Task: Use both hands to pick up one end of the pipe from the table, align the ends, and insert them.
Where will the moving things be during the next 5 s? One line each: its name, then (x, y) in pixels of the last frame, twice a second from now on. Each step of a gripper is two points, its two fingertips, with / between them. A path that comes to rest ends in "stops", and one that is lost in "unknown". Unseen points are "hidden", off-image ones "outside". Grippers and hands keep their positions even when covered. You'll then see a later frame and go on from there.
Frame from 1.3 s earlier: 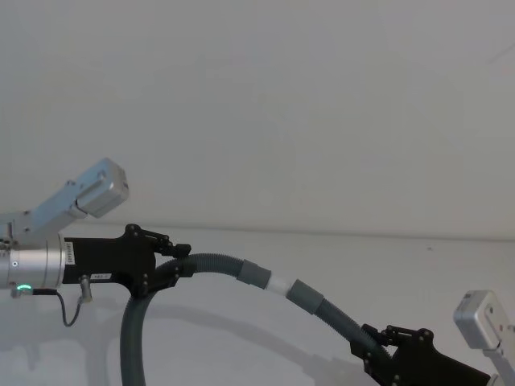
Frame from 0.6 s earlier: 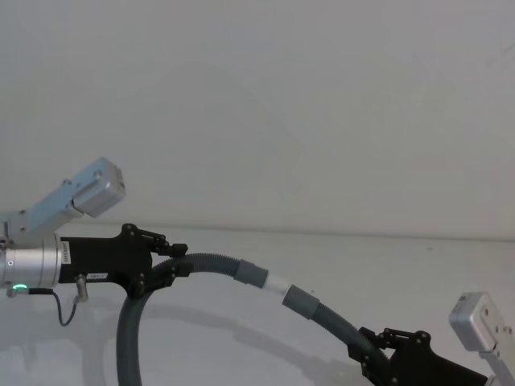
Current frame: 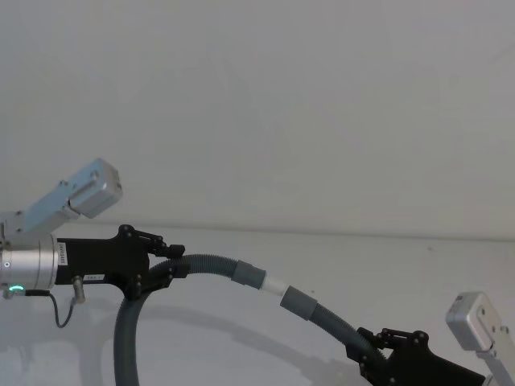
gray corrugated hose: (235, 309) (235, 310) (236, 310) (235, 310) (234, 310) (234, 311) (233, 312) (234, 313) (239, 310) (247, 308) (256, 307)
robot's left gripper: (185, 253)/(189, 267) (187, 254)/(190, 269) (188, 257)/(192, 271) (186, 259)/(190, 273) (184, 262)/(188, 276) (185, 264)/(188, 277) (186, 261)/(189, 275) (191, 262)/(193, 276) (198, 262)/(201, 276) (207, 260)/(209, 274) (210, 258)/(213, 272)
robot's right gripper: (347, 347)/(355, 335) (345, 347)/(354, 335) (345, 345)/(353, 333) (344, 342)/(353, 330) (345, 337)/(353, 326) (343, 335)/(351, 324) (341, 342)/(348, 329) (339, 348)/(346, 334) (338, 340)/(345, 327) (340, 324)/(348, 313) (344, 313)/(353, 302)

